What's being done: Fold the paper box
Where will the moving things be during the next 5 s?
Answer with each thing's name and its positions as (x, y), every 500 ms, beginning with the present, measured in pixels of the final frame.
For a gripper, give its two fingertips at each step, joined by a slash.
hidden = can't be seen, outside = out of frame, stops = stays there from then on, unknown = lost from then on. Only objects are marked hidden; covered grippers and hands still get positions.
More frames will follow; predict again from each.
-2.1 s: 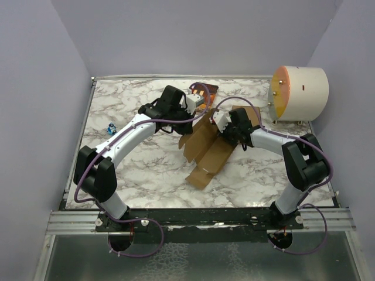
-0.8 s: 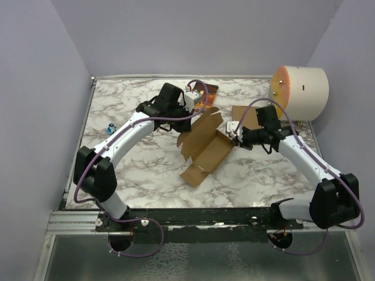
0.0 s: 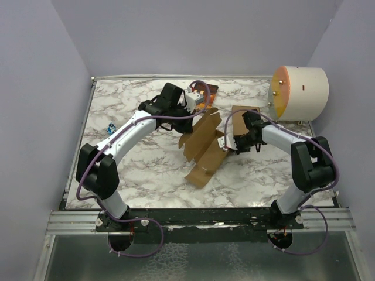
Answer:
robot's left gripper: (192, 132)/(193, 132) (197, 130)/(197, 130) (199, 131)/(199, 131) (194, 128)/(194, 128) (196, 131)/(196, 131) (204, 137)/(204, 138) (194, 132)/(196, 133) (184, 120)/(191, 123) (175, 109)/(176, 109) (200, 130)/(201, 130) (207, 135)/(207, 135)
robot's right gripper: (232, 152)/(232, 151) (229, 150)/(229, 149) (229, 151)/(229, 150) (243, 154)/(243, 153) (233, 155)/(233, 154) (227, 142)/(227, 141) (228, 147)/(228, 145) (229, 148)/(228, 146) (229, 148)/(228, 146) stops

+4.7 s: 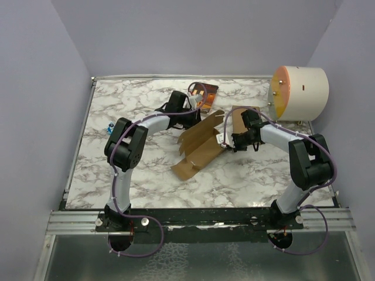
brown cardboard box with flaps: (200, 146) (203, 152) (203, 152) (203, 153) (203, 153) (203, 152) (203, 152) (203, 151) (203, 150) (203, 148) (201, 146)
robot's left gripper: (205, 131)/(206, 131) (207, 136)/(207, 136) (208, 134)/(208, 134) (190, 120)/(192, 120) (174, 118)/(179, 119) (169, 131)/(176, 134) (176, 142)/(186, 150) (179, 144)/(190, 152) (182, 146)/(190, 152) (183, 149)/(184, 150) (183, 144)/(183, 145)
robot's right gripper: (228, 150)/(228, 149) (226, 149)/(226, 148) (227, 149)/(226, 147) (232, 145)/(231, 142) (223, 133)/(224, 124) (219, 130)/(220, 123) (216, 125)/(217, 119) (216, 126)/(217, 119) (216, 126)/(217, 119) (217, 125)/(219, 118) (232, 122)/(236, 110)

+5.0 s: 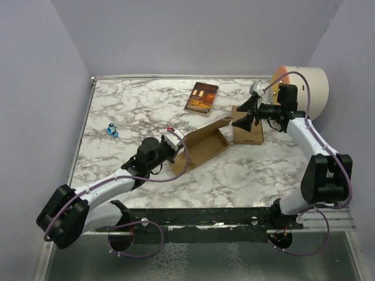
robot's left gripper: (183, 144)/(184, 144) (187, 145)/(187, 145) (189, 143)/(189, 143) (190, 142)/(190, 142) (175, 131)/(183, 137) (178, 154)/(178, 154) (181, 143)/(182, 144) (185, 144)/(186, 144) (187, 146)/(188, 146) (171, 149)/(176, 149) (159, 156)/(169, 155)
robot's right gripper: (232, 123)/(236, 110) (234, 126)/(236, 107) (227, 128)/(226, 114) (227, 127)/(227, 125) (228, 130)/(228, 129) stops

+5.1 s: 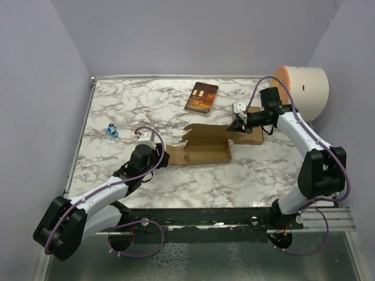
robot's left gripper: (159, 155)/(169, 155) (173, 154)/(173, 154) (174, 153)/(174, 153) (175, 151)/(175, 151) (176, 149)/(177, 149) (179, 146)/(182, 147) (177, 145)/(187, 148) (171, 142)/(181, 143) (166, 145)/(170, 144) (175, 146)/(181, 145) (180, 145)/(186, 145)
robot's right gripper: (228, 130)/(228, 128) (227, 130)/(227, 129) (222, 128)/(222, 127) (219, 127)/(220, 126) stops

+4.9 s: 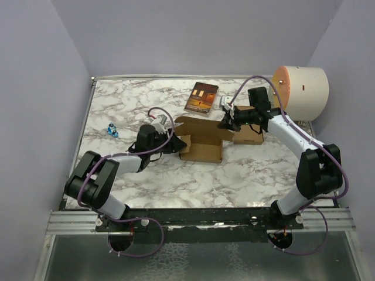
robot's left gripper: (180, 144)/(186, 144) (180, 146)/(186, 146) (179, 146)/(184, 146) (176, 146)/(179, 146) (175, 146)/(176, 147) (174, 145)/(177, 146) (174, 144)/(179, 145) (173, 139)/(182, 141) (170, 141)/(181, 143) (174, 142)/(178, 142) (174, 141)/(179, 141)
robot's right gripper: (218, 127)/(218, 126) (217, 128)/(217, 126) (215, 128)/(215, 127) (213, 128)/(213, 127) (211, 128)/(212, 127) (211, 128)/(211, 127) (210, 129)/(211, 128) (209, 130)/(209, 129) stops

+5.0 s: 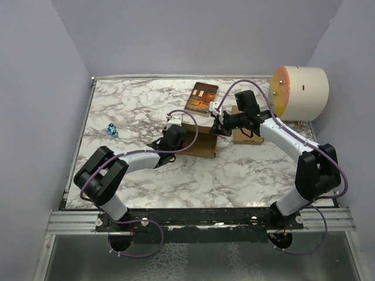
robot's left gripper: (173, 140)/(179, 141) (171, 143)/(173, 143) (178, 160)/(179, 160) (170, 148)/(177, 149) (148, 136)/(164, 138) (162, 133)/(172, 137) (167, 135)/(171, 137) (170, 135)/(170, 135) stops
robot's right gripper: (209, 132)/(209, 131) (209, 133)/(209, 132) (209, 133)/(209, 132) (209, 133)/(209, 132) (207, 128)/(207, 127) (207, 131)/(207, 130) (206, 130)/(206, 128) (205, 130)/(205, 127) (218, 125)/(218, 115) (227, 132)/(228, 119) (221, 131)/(222, 122)

